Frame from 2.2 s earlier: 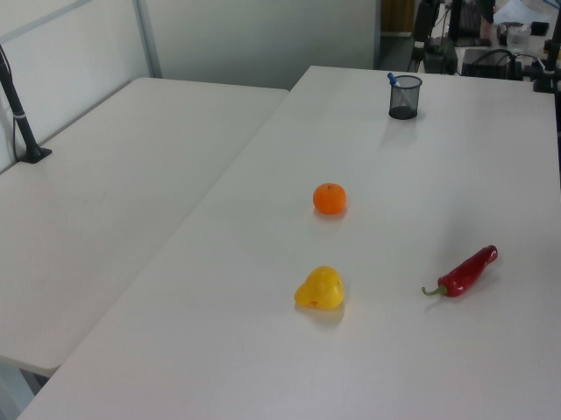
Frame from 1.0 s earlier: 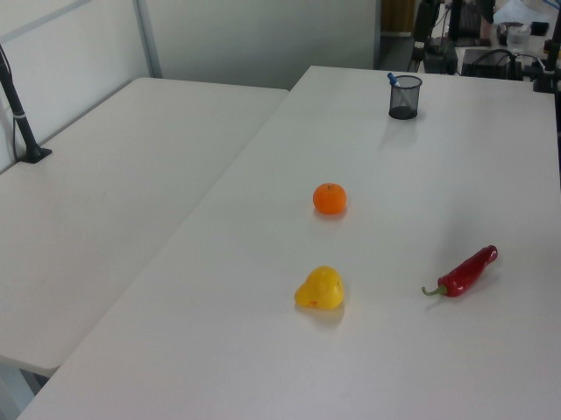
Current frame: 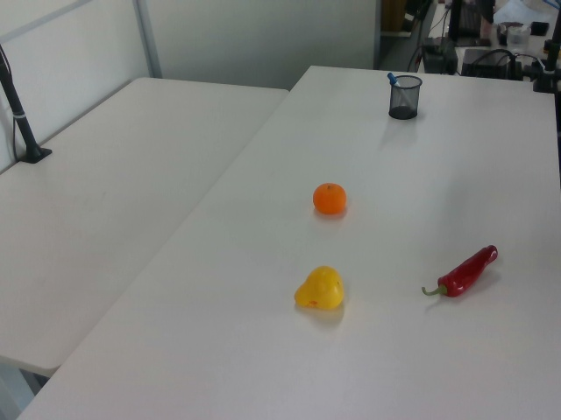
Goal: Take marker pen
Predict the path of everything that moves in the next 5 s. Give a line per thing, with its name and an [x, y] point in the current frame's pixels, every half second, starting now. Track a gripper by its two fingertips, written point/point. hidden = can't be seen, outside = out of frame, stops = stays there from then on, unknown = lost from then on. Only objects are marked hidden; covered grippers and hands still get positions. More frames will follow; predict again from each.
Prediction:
blue and white marker pen: [400, 94] [400, 94] [400, 94] [400, 94] [400, 94] [400, 94] [400, 94] [400, 94] [400, 95] [400, 71] [403, 42]
gripper: [418, 17]/[405, 29] [413, 2]/[396, 13] [407, 16]/[387, 28] [402, 31]/[382, 45] [396, 61]/[377, 76] [396, 68]/[380, 81] [395, 72]/[381, 85] [390, 77]/[384, 83] [388, 78]/[385, 81] [386, 56]/[383, 59] [393, 1]/[389, 4]

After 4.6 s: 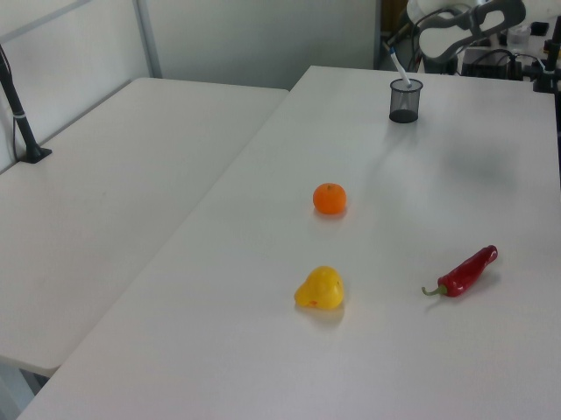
blue and white marker pen: [400, 67] [403, 38] [407, 29] [418, 82] [418, 134] [409, 171] [399, 204] [391, 215] [388, 225] stops
gripper: [387, 48]/[383, 52] outside/[390, 1] [393, 4]/[389, 6] [393, 61]/[390, 62] [389, 123]/[387, 125] [382, 164]/[380, 166] [371, 193]/[369, 196] [361, 207]/[358, 210] [365, 205]/[357, 216] [366, 176]/[352, 191] [397, 100]/[379, 109]

